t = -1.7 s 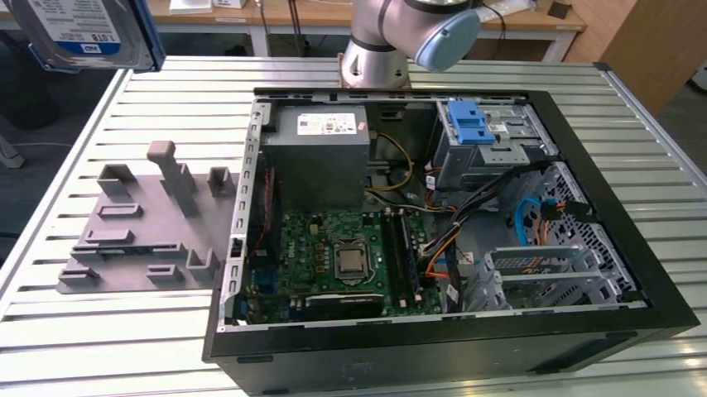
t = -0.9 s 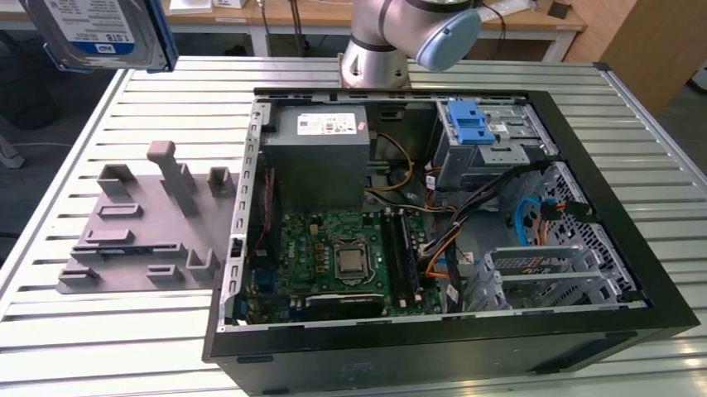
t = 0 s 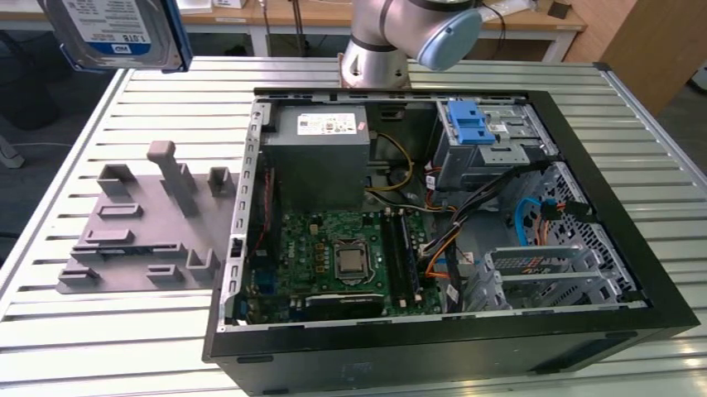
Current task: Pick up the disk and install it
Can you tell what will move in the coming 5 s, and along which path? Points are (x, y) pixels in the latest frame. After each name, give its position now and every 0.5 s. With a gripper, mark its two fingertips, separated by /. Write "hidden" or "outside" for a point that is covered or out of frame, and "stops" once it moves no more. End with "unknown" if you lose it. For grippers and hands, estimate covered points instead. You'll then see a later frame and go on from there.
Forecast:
hard disk in blue caddy: (112, 4) (115, 5) (119, 5) (126, 8) (135, 10) (143, 13) (155, 14) (168, 15) (181, 15) (194, 16) (208, 17)

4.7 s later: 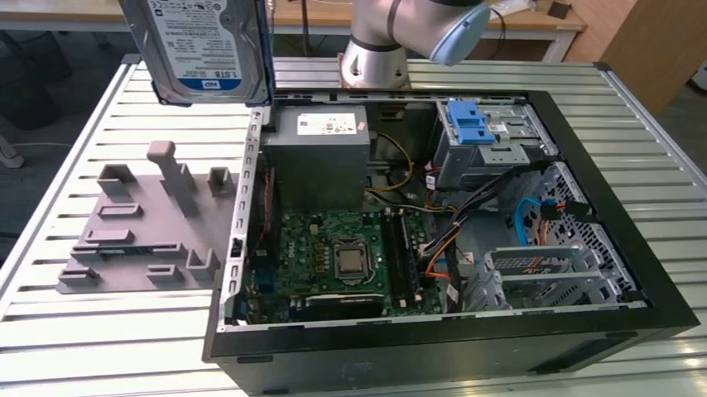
hard disk in blue caddy: (199, 17) (215, 17) (231, 18) (246, 19) (254, 21) (260, 24) (265, 27) (271, 30) (282, 36) (299, 45) (314, 52)
gripper: outside outside outside outside outside outside outside outside/(212, 3) outside/(233, 10) (248, 5)/(244, 23) (272, 12)/(269, 29)

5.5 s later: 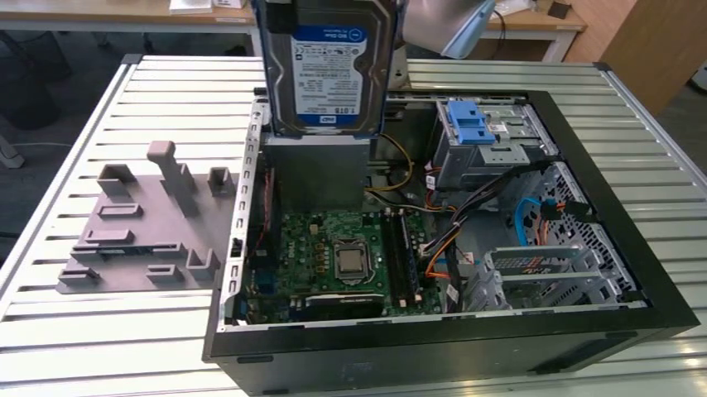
hard disk in blue caddy: (327, 56) (345, 60) (360, 62) (370, 64) (376, 66) (380, 69) (383, 72) (385, 76) (386, 80) (387, 84) (392, 92)
gripper: (286, 17)/(284, 35) (305, 21)/(305, 38) (320, 24)/(320, 42) (330, 26)/(331, 43) (335, 27)/(336, 45) (339, 30)/(339, 48) (340, 33)/(342, 51) (343, 35)/(344, 53) (344, 38)/(345, 56) (345, 42)/(346, 61) (346, 53)/(347, 73)

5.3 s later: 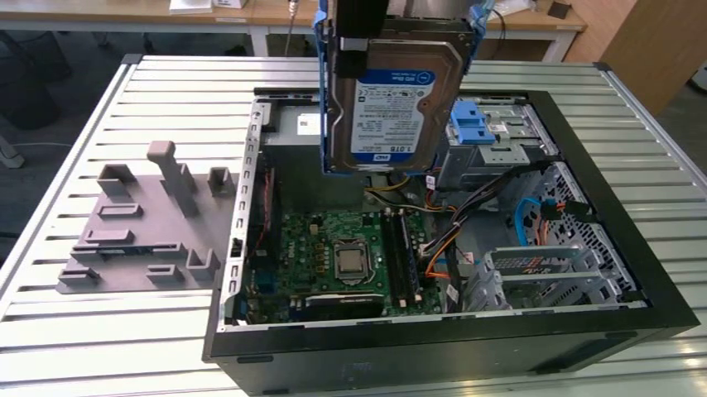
hard disk in blue caddy: (394, 98) (405, 104) (412, 113) (415, 126) (426, 130) (437, 135) (444, 137) (448, 145) (450, 155) (451, 162) (452, 164)
gripper: (348, 57)/(350, 77) (362, 61)/(365, 82) (365, 70)/(368, 92) (367, 82)/(370, 105) (372, 89)/(375, 112) (386, 91)/(390, 115) (394, 92)/(399, 116) (396, 96)/(400, 120) (398, 106)/(402, 132) (399, 118)/(404, 144) (398, 113)/(403, 140)

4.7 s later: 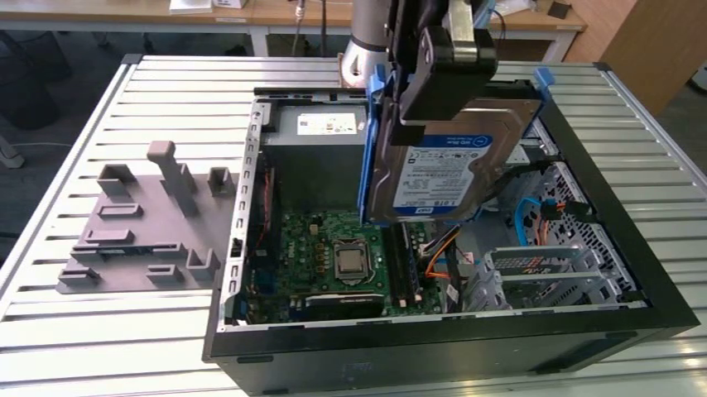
hard disk in blue caddy: (451, 160) (453, 167) (460, 175) (476, 181) (482, 185) (489, 190) (500, 196) (506, 199) (511, 204) (515, 212) (527, 212)
gripper: (398, 116)/(403, 143) (399, 118)/(404, 145) (401, 132)/(406, 161) (420, 136)/(426, 165) (429, 137)/(435, 166) (431, 146)/(438, 176) (445, 151)/(453, 182) (453, 154)/(462, 184) (456, 158)/(465, 189) (459, 167)/(469, 198) (471, 169)/(480, 200)

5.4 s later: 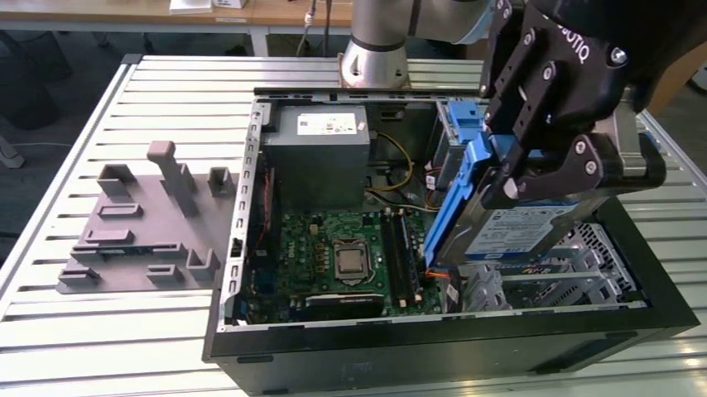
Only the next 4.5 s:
hard disk in blue caddy: (537, 213) (548, 213) (559, 213) (568, 214) (577, 214) (587, 216) (598, 217) (606, 218) (609, 219) (613, 220)
gripper: (482, 169)/(492, 201) (493, 169)/(504, 200) (507, 169)/(519, 200) (518, 171)/(531, 202) (525, 172)/(539, 203) (534, 175)/(549, 205) (551, 177)/(567, 207) (557, 178)/(573, 208) (563, 179)/(579, 209) (566, 181)/(582, 211)

